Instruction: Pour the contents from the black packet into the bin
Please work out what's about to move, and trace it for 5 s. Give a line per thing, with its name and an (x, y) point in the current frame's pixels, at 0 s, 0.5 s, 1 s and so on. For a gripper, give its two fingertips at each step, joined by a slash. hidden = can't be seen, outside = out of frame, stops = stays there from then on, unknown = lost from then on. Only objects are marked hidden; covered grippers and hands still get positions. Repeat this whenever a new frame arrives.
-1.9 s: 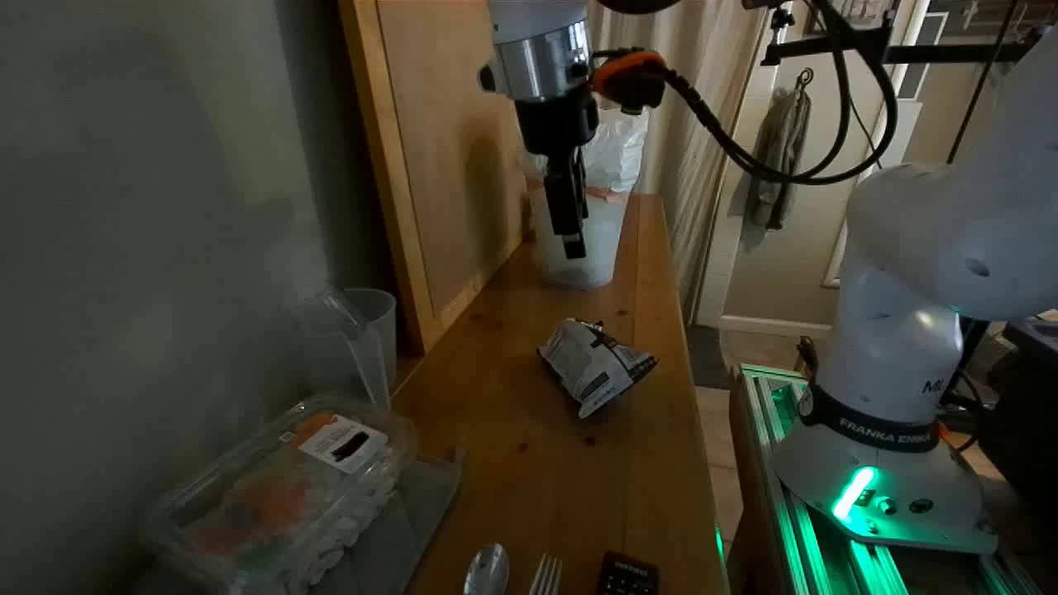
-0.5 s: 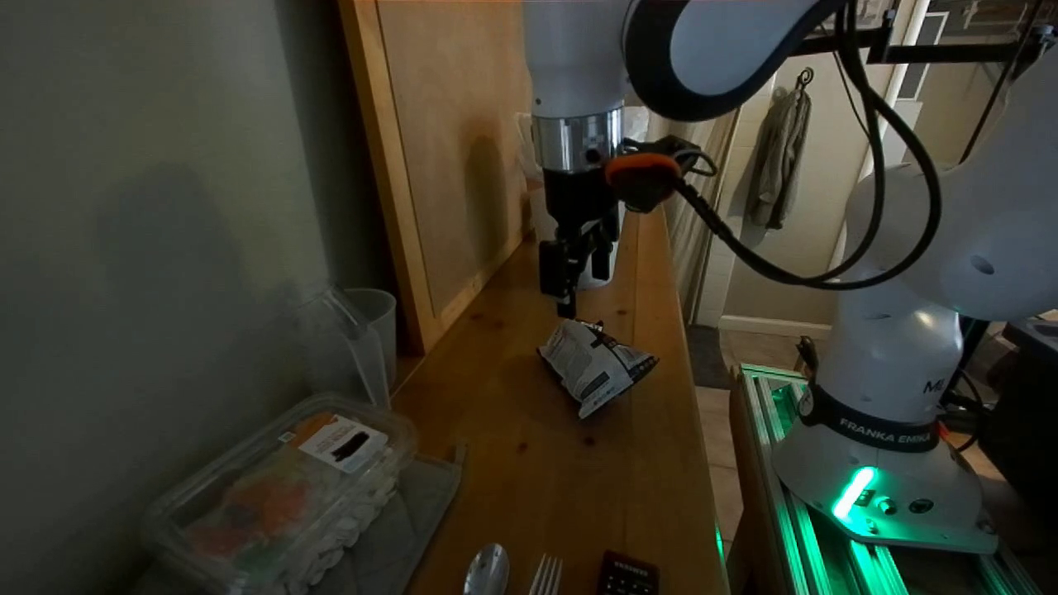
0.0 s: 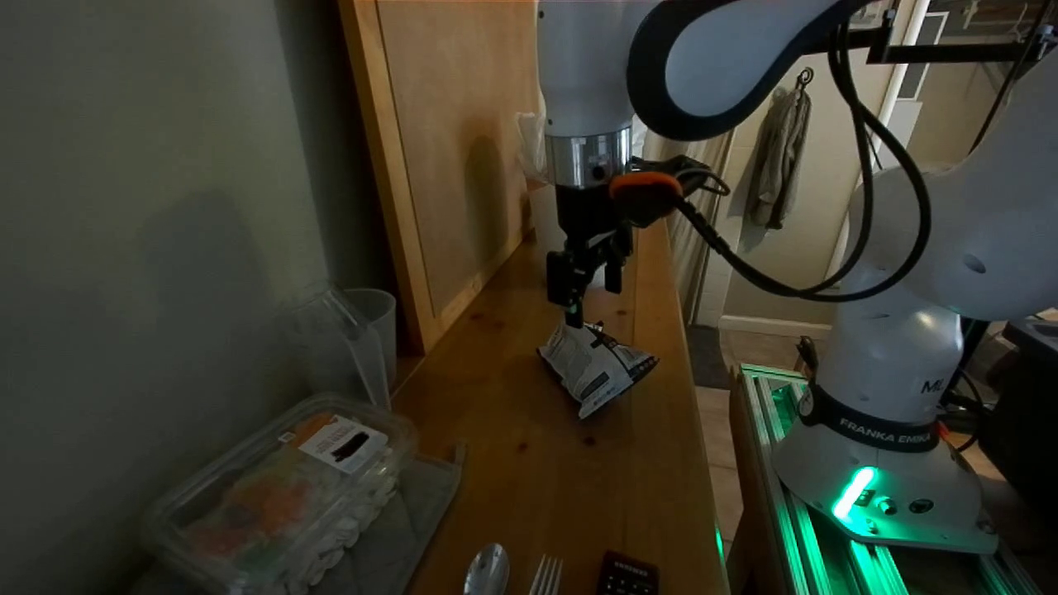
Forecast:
black snack packet: (593, 364) (593, 364) (593, 364) (593, 364) (593, 365) (595, 365) (589, 356) (584, 327) (584, 280) (578, 229) (565, 174)
gripper: (611, 291)/(575, 324) (605, 306)/(584, 323) (610, 308)/(578, 332) (599, 328)/(587, 338) (599, 332)/(585, 343) (596, 336)/(585, 344) (590, 337)/(589, 338) (583, 299)/(582, 299) (584, 227)/(584, 227) (585, 224)/(584, 225) (568, 152)/(567, 152)

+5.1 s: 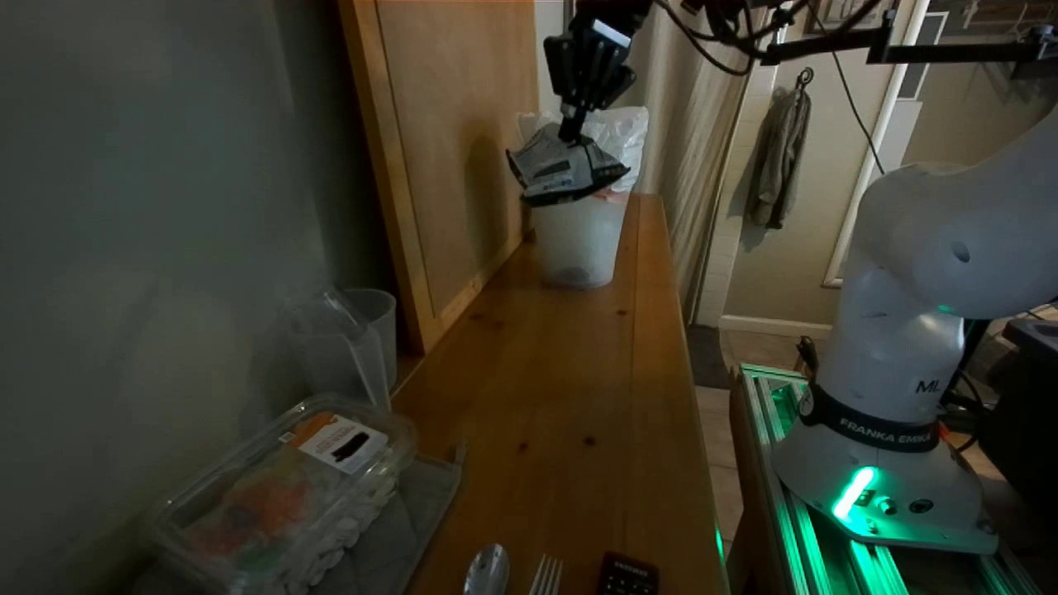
black snack packet: (564, 167) (562, 129) (561, 95) (563, 86) (570, 55) (578, 37) (574, 35) (569, 44) (556, 32) stops
gripper: (567, 141)/(566, 141) (568, 79)/(567, 78) (569, 70)/(568, 70) (573, 63)/(573, 63) (586, 30)/(586, 30) (588, 10)/(587, 10) (586, 11)/(586, 11) (581, 25)/(581, 25) (565, 10)/(565, 9) stops

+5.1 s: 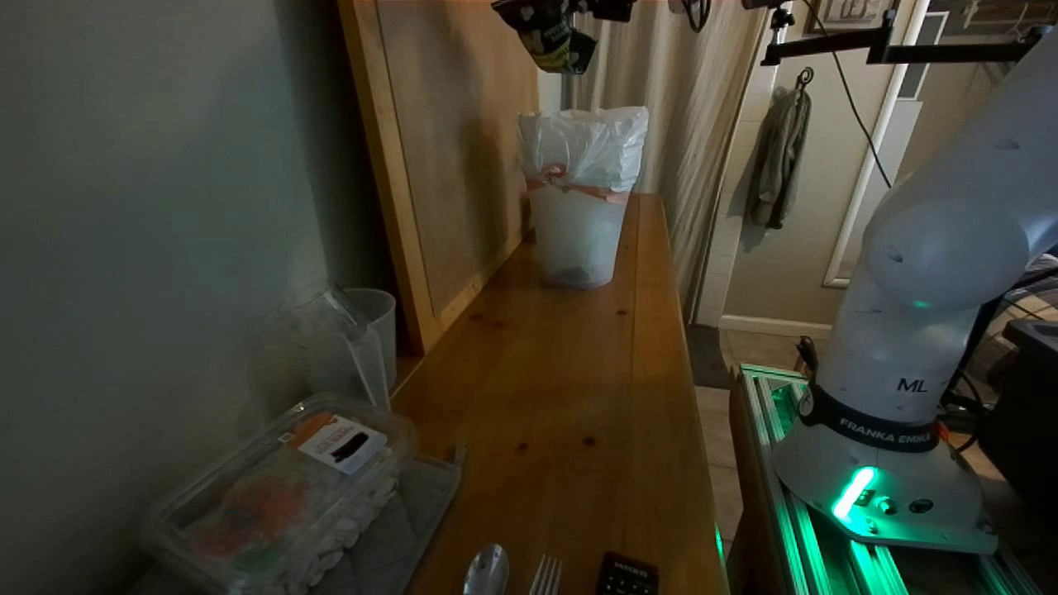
black snack packet: (547, 33) (549, 35) (544, 40) (541, 45) (546, 56) (550, 80) (553, 115) (556, 142) (559, 164) (576, 237) (575, 288)
gripper: (560, 15)/(559, 14) (560, 18)/(560, 17) (557, 24)/(556, 24) (552, 31)/(552, 31) (554, 38)/(554, 37) (557, 55)/(557, 54) (558, 92)/(558, 92) (558, 102)/(557, 102) (554, 136)/(553, 136) (573, 210)/(572, 210) (577, 262)/(576, 262)

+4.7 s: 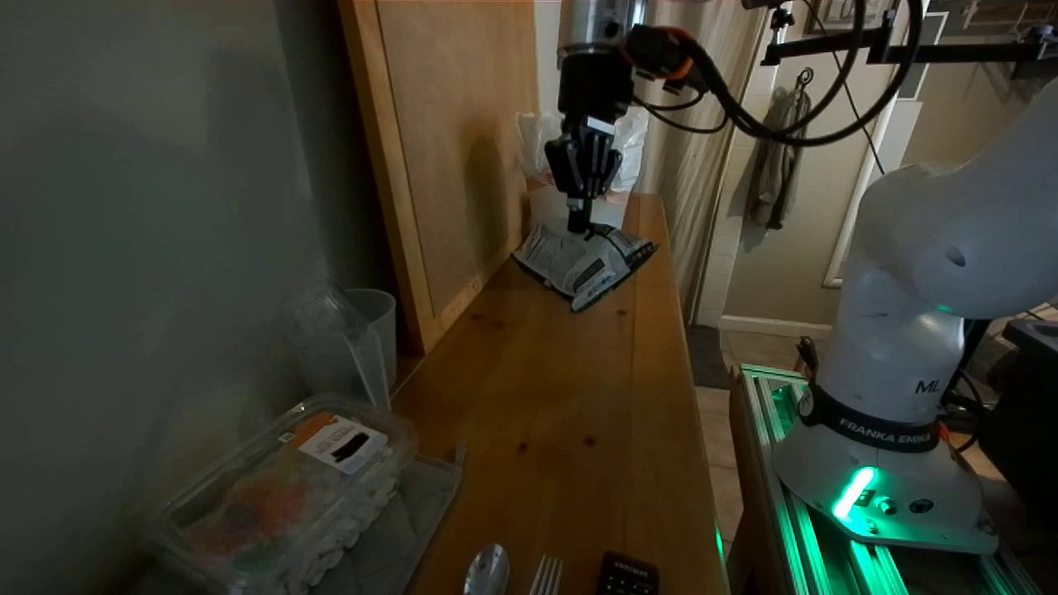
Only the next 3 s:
black snack packet: (582, 261) (572, 301) (565, 333) (562, 351) (560, 367) stops
gripper: (578, 231)/(578, 231) (573, 275)/(573, 275) (562, 315)/(562, 315) (559, 336)/(556, 339) (556, 321)/(537, 337) (553, 257)/(524, 278) (564, 188)/(539, 205)

